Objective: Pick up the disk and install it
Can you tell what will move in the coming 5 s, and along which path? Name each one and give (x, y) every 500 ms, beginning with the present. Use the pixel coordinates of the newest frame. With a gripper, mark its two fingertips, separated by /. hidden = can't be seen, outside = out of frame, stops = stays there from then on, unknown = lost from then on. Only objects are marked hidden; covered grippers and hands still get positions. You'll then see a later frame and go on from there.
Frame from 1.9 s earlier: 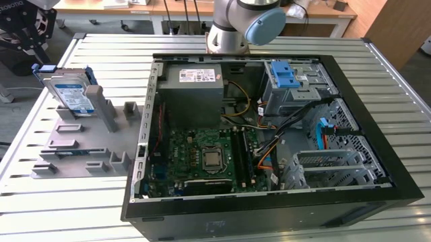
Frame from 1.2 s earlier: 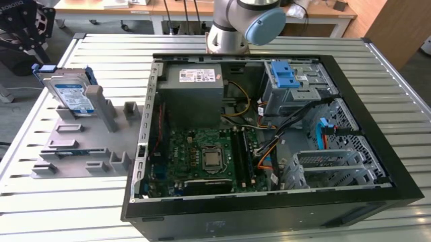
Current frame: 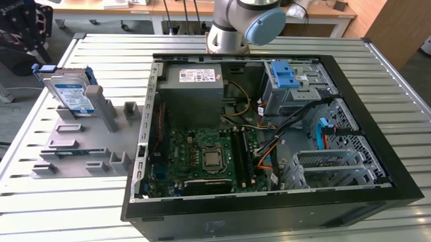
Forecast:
gripper: (46, 62)/(46, 62) (46, 63)/(46, 63) (46, 63)/(46, 63) (46, 63)/(46, 64) (46, 64)/(46, 64) (46, 64)/(46, 64) (46, 64)/(46, 64) (44, 63)/(43, 65) (48, 60)/(42, 68) (50, 60)/(41, 73) (52, 63)/(43, 77)

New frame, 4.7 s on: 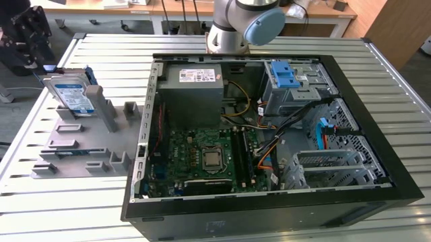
gripper: (51, 61)/(42, 75) (52, 65)/(44, 78) (54, 68)/(46, 81) (56, 71)/(48, 84) (58, 73)/(51, 87) (60, 76)/(52, 89) stops

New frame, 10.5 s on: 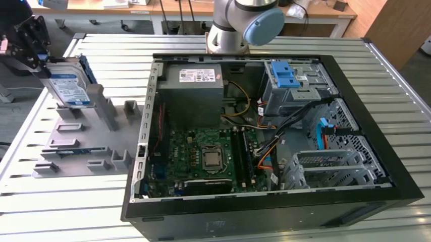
hard disk in blue caddy: (67, 83) (66, 81) (65, 79) (64, 77) (63, 76) (63, 75) (62, 73) (61, 70) (59, 67) (58, 64) (57, 63)
gripper: (50, 70)/(46, 78) (48, 67)/(43, 75) (46, 63)/(41, 72) (45, 63)/(40, 71) (45, 62)/(40, 71) (44, 61)/(39, 69) (43, 59)/(37, 67) (41, 56)/(35, 64) (39, 53)/(33, 61) (37, 49)/(31, 58) (35, 46)/(29, 55)

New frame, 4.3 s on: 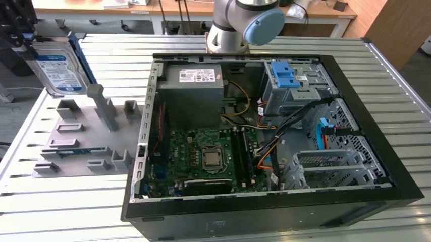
hard disk in blue caddy: (59, 65) (58, 63) (57, 61) (56, 59) (55, 58) (55, 57) (55, 57) (54, 56) stops
gripper: (37, 51)/(32, 59) (35, 48)/(30, 56) (33, 45)/(27, 53) (32, 42)/(26, 50) (31, 42)/(25, 50) (31, 42)/(25, 50) (31, 42)/(25, 50) (31, 41)/(25, 49) (30, 40)/(24, 48) stops

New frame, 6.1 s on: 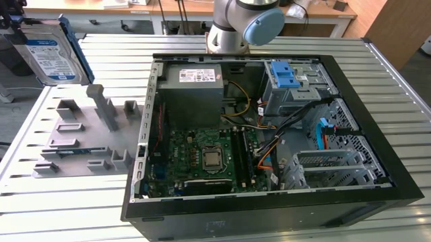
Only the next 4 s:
hard disk in blue caddy: (52, 52) (51, 50) (51, 49) (50, 48) (49, 46) (48, 44) (48, 42) (47, 40) (46, 38)
gripper: (27, 36)/(21, 44) (26, 34)/(20, 42) (25, 33)/(19, 41) (24, 32)/(18, 40) (23, 29)/(16, 38) (22, 27)/(15, 35) (20, 25)/(13, 33) (18, 22)/(11, 30) (17, 20)/(9, 28)

